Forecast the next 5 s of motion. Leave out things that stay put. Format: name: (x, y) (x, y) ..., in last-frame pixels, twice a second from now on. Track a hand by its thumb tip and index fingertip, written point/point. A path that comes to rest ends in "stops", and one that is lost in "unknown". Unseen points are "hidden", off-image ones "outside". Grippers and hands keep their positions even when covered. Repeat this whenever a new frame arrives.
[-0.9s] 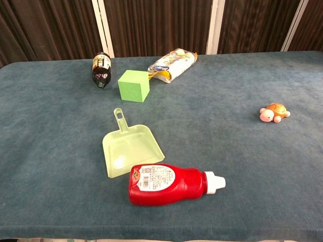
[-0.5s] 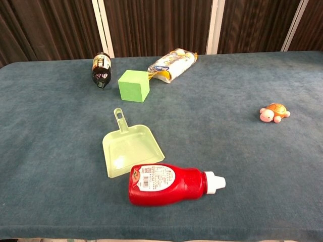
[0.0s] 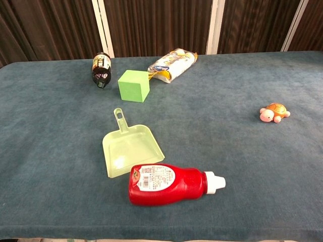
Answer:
pink and orange toy turtle: (275, 112) (275, 112) (275, 113) (274, 111) (275, 107) (281, 105) (269, 112) (268, 112) (269, 108) (274, 104) (276, 102)
robot hand: outside (302, 121)/(282, 93) (289, 124)/(275, 100) (279, 121)/(272, 103) (275, 115)/(278, 101) (279, 114)/(288, 100) (284, 119)/(274, 94) (280, 117)/(270, 92) (272, 115)/(265, 102) (273, 110)/(273, 96) (280, 109)/(269, 100)

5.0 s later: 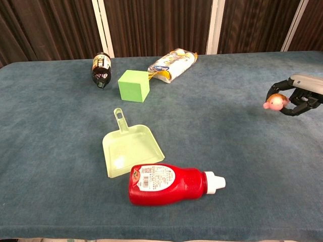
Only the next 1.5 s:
pink and orange toy turtle: (276, 102) (274, 117) (274, 119) (274, 119)
robot hand: (280, 109)/(269, 100) (301, 121)/(280, 85) outside outside

